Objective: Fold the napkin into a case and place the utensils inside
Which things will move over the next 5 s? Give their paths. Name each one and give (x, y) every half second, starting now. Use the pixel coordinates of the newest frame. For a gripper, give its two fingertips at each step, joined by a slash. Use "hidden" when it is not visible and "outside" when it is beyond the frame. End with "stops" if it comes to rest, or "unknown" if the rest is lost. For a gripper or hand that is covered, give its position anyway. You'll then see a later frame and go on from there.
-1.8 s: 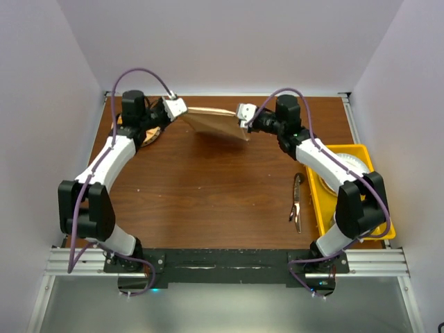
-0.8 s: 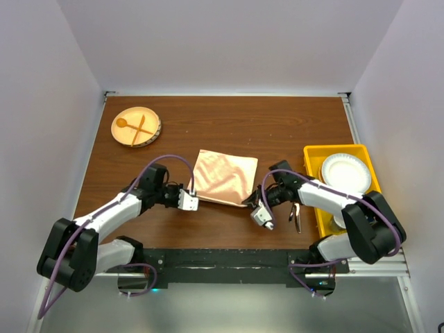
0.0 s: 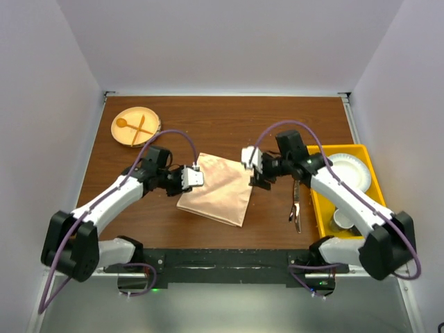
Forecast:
peach satin napkin: (217, 189) (217, 189) (217, 189) (217, 182) (216, 178) stops
robot's left gripper: (189, 183)/(189, 191) (189, 183)/(190, 188) (187, 190)/(187, 196) (200, 190)/(200, 198) (198, 192)/(198, 199) (214, 195)/(213, 203) (215, 201)/(215, 203) (220, 201)/(220, 201) stops
robot's right gripper: (249, 184)/(250, 168) (248, 176)/(256, 173) (249, 170)/(257, 171) (249, 168)/(252, 168) (230, 146)/(232, 147) (250, 158)/(254, 159) (253, 184)/(256, 185) (254, 185)/(258, 186) (254, 186)/(254, 186) (244, 185)/(258, 184) (241, 185)/(254, 188)

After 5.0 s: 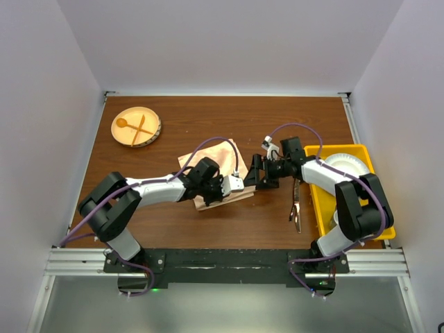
robot's left gripper: (222, 199)/(222, 199) (225, 195)/(225, 195) (226, 193)/(226, 193) (226, 193)/(226, 193) (227, 193)/(227, 193) (225, 193)/(225, 193) (221, 196)/(221, 196) (221, 196)/(221, 196) (226, 196)/(226, 196) (221, 197)/(223, 203) (208, 203)/(209, 213)
robot's right gripper: (241, 185)/(255, 188) (239, 178)/(252, 186) (241, 173)/(253, 184) (241, 174)/(254, 186) (240, 172)/(253, 185) (240, 172)/(253, 184) (240, 172)/(253, 184) (238, 173)/(252, 184) (238, 173)/(252, 184) (239, 174)/(255, 184) (238, 168)/(249, 171)

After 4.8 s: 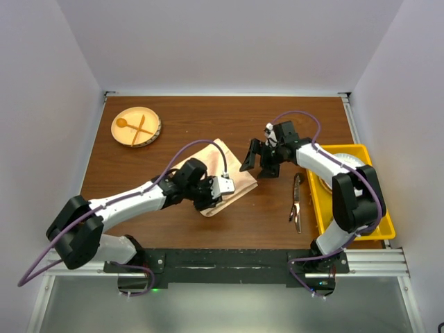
peach satin napkin: (214, 177) (214, 177) (214, 177) (214, 178) (218, 182) (221, 189) stops
robot's left gripper: (214, 197)/(215, 206) (208, 207)/(210, 215) (207, 212)/(207, 212) (203, 203)/(203, 213) (197, 193)/(200, 198) (201, 185)/(203, 191) (235, 181)/(236, 189) (245, 179)/(245, 188) (250, 192)/(250, 197) (252, 198)/(252, 200) (250, 198)/(250, 201)
robot's right gripper: (240, 170)/(256, 177) (234, 174)/(243, 177) (236, 180)/(244, 182) (231, 166)/(236, 166) (234, 182)/(237, 181) (240, 182)/(244, 182) (250, 156)/(254, 157) (246, 154)/(250, 155) (248, 156)/(248, 156) (247, 156)/(247, 156) (250, 158)/(253, 160)

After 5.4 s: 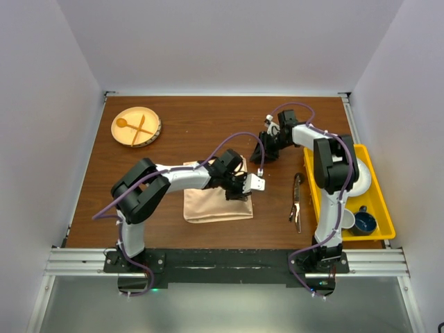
robot's left gripper: (246, 197)/(245, 200) (245, 197)/(245, 200) (245, 198)/(245, 200) (245, 199)/(245, 201) (246, 204)/(246, 206) (246, 197)/(246, 204) (213, 188)/(213, 196) (197, 210)/(198, 215) (197, 206)/(197, 214) (200, 215)/(199, 220) (192, 218)/(191, 224)
robot's right gripper: (250, 161)/(254, 163) (245, 164)/(248, 166) (244, 162)/(245, 163) (245, 164)/(246, 165) (245, 164)/(246, 165) (243, 164)/(245, 165) (242, 148)/(252, 148) (239, 196)/(245, 197) (241, 191)/(245, 191) (230, 207)/(231, 207) (240, 215)/(241, 215)

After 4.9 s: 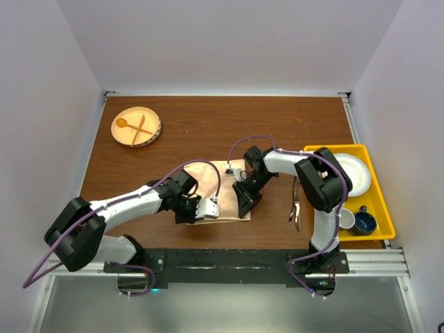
peach satin napkin: (216, 192) (214, 193) (214, 193) (214, 193) (213, 193) (213, 194) (212, 194) (212, 195) (211, 197) stops
robot's left gripper: (194, 219)/(193, 222) (193, 170)/(197, 193) (180, 118)/(197, 133) (184, 144)/(195, 151) (185, 146)/(195, 153) (185, 146)/(195, 153) (182, 144)/(193, 151) (176, 147)/(188, 154) (171, 151)/(184, 156) (170, 151)/(182, 156) (200, 175)/(201, 179)
robot's right gripper: (239, 216)/(240, 216) (236, 169)/(243, 164) (235, 127)/(249, 118) (237, 157)/(246, 154) (238, 163)/(244, 161) (240, 164)/(241, 164) (240, 163)/(240, 163) (235, 167)/(235, 167) (233, 174)/(233, 174) (232, 185)/(232, 185) (233, 174)/(233, 174)

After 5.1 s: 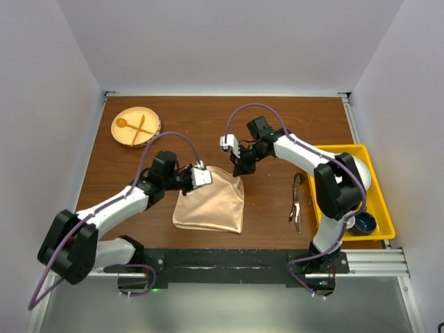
robot's left gripper: (206, 180)/(206, 183) (231, 189)/(231, 191) (238, 185)/(238, 186) (241, 185)/(241, 186) (244, 184)/(244, 184) (245, 176)/(245, 176) (216, 207)/(216, 207) (218, 203)/(218, 203) (219, 203)/(219, 203) (195, 167)/(198, 174) (199, 151)/(206, 157)
robot's right gripper: (233, 175)/(233, 175) (235, 176)/(235, 176) (235, 174)/(235, 174) (237, 172)/(237, 172) (236, 172)/(236, 172) (236, 173)/(236, 173) (237, 175)/(237, 175) (237, 186)/(237, 186) (243, 195)/(243, 195) stops

